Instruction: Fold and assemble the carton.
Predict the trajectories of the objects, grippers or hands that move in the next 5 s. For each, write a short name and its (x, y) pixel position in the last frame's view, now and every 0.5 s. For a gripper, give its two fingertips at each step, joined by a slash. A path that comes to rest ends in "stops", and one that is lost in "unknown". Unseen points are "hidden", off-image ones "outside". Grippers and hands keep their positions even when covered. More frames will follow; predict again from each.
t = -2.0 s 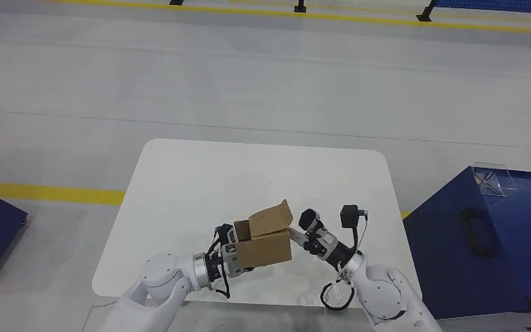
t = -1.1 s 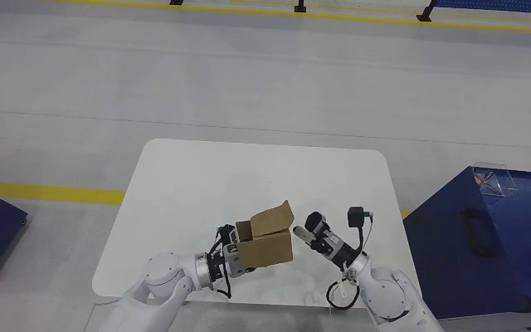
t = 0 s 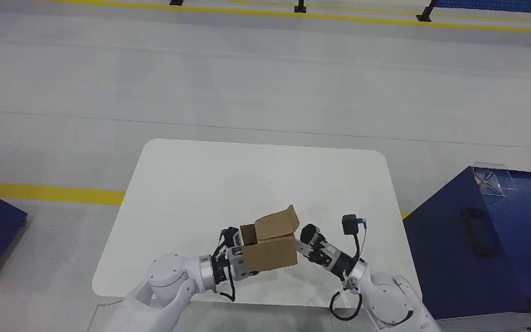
brown cardboard carton: (270, 245) (270, 244) (270, 244) (282, 242) (287, 241) (260, 245) (253, 251) stops
robot's left gripper: (281, 250)/(281, 250) (282, 249)/(281, 249) (282, 249)/(281, 249) (282, 249)/(282, 249) (298, 253)/(298, 253) (269, 265)/(269, 265) (289, 261)/(261, 240) (289, 258)/(257, 215) (297, 254)/(274, 209) (209, 279)/(240, 243) (217, 286)/(248, 251)
robot's right gripper: (292, 243)/(303, 230) (306, 231)/(314, 222) (365, 196)/(349, 198) (363, 197)/(348, 199) (365, 199)/(351, 200) (365, 199)/(351, 200) (365, 199)/(351, 200) (365, 199)/(351, 200) (340, 195)/(337, 194) (276, 220)/(308, 211) (263, 234)/(295, 222)

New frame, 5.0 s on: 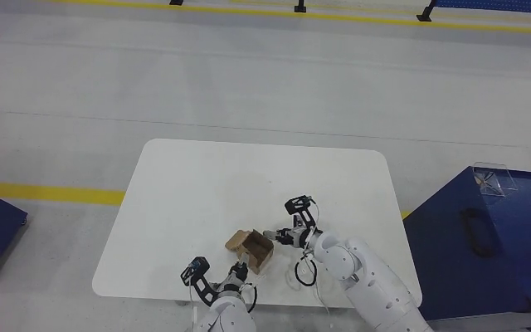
brown cardboard carton: (253, 251) (250, 252) (247, 252) (245, 253) (244, 252) (241, 251) (243, 251) (244, 252) (243, 250) (241, 247) (239, 244)
robot's left gripper: (217, 286)/(248, 251) (219, 285)/(252, 252) (237, 275)/(264, 236) (266, 269)/(288, 227) (271, 260)/(287, 221) (252, 243)/(259, 205) (252, 243)/(258, 205) (219, 236)/(229, 200) (224, 240)/(225, 202) (223, 241)/(226, 203) (224, 241)/(230, 203)
robot's right gripper: (263, 234)/(295, 222) (259, 241)/(291, 227) (276, 240)/(308, 230) (261, 251)/(294, 238) (265, 215)/(298, 198) (273, 214)/(306, 192) (273, 214)/(306, 192) (274, 238)/(305, 204) (259, 263)/(284, 225) (256, 230)/(285, 200) (256, 214)/(291, 188)

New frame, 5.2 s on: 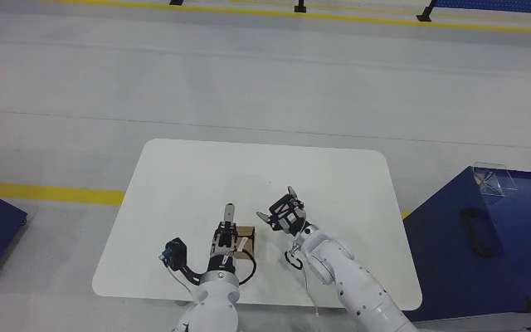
brown cardboard carton: (238, 242) (238, 242) (238, 242) (237, 242) (237, 242) (237, 242) (238, 241) (244, 243) (250, 244) stops
robot's left gripper: (225, 241)/(230, 203) (212, 242)/(192, 214) (221, 252)/(198, 234) (225, 257)/(209, 237) (222, 256)/(199, 235) (218, 252)/(197, 232) (207, 243)/(179, 228) (215, 238)/(187, 226) (225, 236)/(199, 223) (239, 239)/(222, 220) (233, 231)/(213, 215)
robot's right gripper: (256, 215)/(291, 188) (249, 214)/(284, 187) (239, 231)/(270, 198) (236, 235)/(267, 202) (234, 235)/(264, 202) (233, 237)/(263, 203) (232, 240)/(261, 205) (237, 239)/(266, 205) (253, 249)/(280, 211) (275, 232)/(309, 203) (278, 227)/(313, 199)

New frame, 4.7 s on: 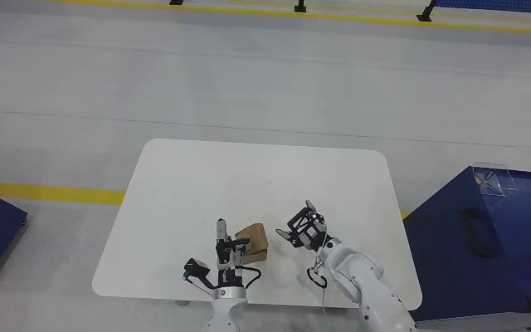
robot's left gripper: (240, 236)/(219, 220) (212, 223)/(192, 214) (208, 220)/(201, 204) (210, 242)/(221, 213) (215, 251)/(241, 229) (228, 245)/(239, 228) (236, 247)/(245, 235) (238, 248)/(245, 237) stops
robot's right gripper: (275, 232)/(309, 203) (279, 228)/(314, 201) (277, 228)/(312, 202) (269, 229)/(303, 205) (267, 230)/(301, 205) (268, 227)/(304, 203) (270, 226)/(306, 204) (264, 229)/(299, 206) (263, 231)/(298, 207) stops

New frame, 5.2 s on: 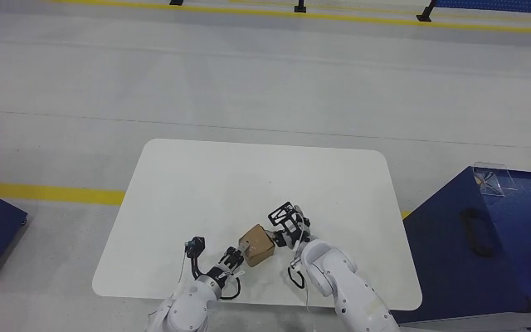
robot's left gripper: (238, 251)/(247, 241) (238, 251)/(248, 241) (239, 250)/(249, 241) (239, 250)/(249, 240) (237, 247)/(247, 237) (215, 234)/(239, 226) (243, 234)/(281, 271) (241, 233)/(272, 266) (253, 237)/(270, 253) (249, 246)/(265, 241) (230, 225)/(267, 240)
robot's right gripper: (263, 233)/(299, 209) (266, 231)/(302, 208) (268, 230)/(304, 208) (265, 231)/(301, 208) (265, 228)/(301, 205) (267, 226)/(303, 204) (273, 224)/(311, 205) (272, 225)/(309, 206) (280, 219)/(318, 204) (291, 211)/(329, 201) (291, 211)/(329, 201)

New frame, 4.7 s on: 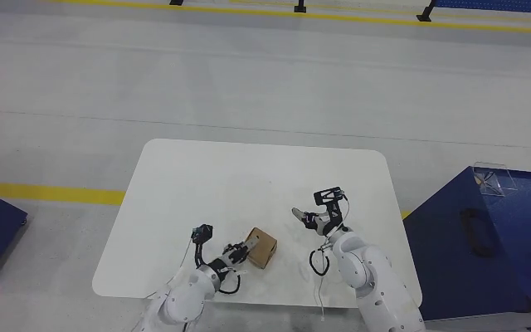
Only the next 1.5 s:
robot's left gripper: (237, 249)/(259, 237) (243, 226)/(278, 246) (267, 234)/(268, 234) (267, 233)/(267, 233)

